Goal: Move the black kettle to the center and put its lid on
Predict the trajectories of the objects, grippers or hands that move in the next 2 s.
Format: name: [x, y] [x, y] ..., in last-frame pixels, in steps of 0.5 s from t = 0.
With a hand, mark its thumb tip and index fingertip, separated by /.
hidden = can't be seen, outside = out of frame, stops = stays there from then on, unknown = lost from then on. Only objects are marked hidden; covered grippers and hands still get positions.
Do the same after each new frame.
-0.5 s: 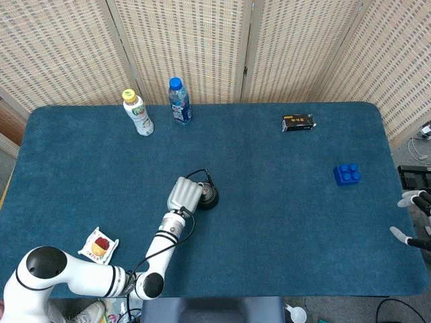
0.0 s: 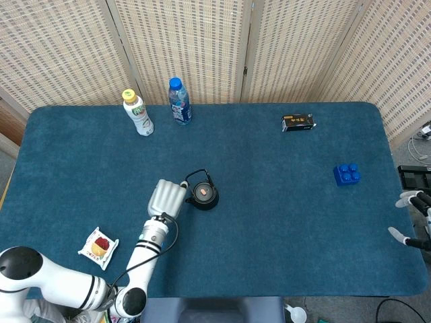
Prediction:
left five-fingered robot hand: [185, 184]/[178, 187] [140, 180]/[131, 182] [106, 188]/[97, 187] [78, 202]/[67, 200] [65, 211]/[53, 209]
right five-fingered robot hand: [389, 228]/[396, 205] [381, 229]/[387, 206] [375, 230]/[380, 208] [372, 230]/[376, 208] [370, 231]/[374, 209]

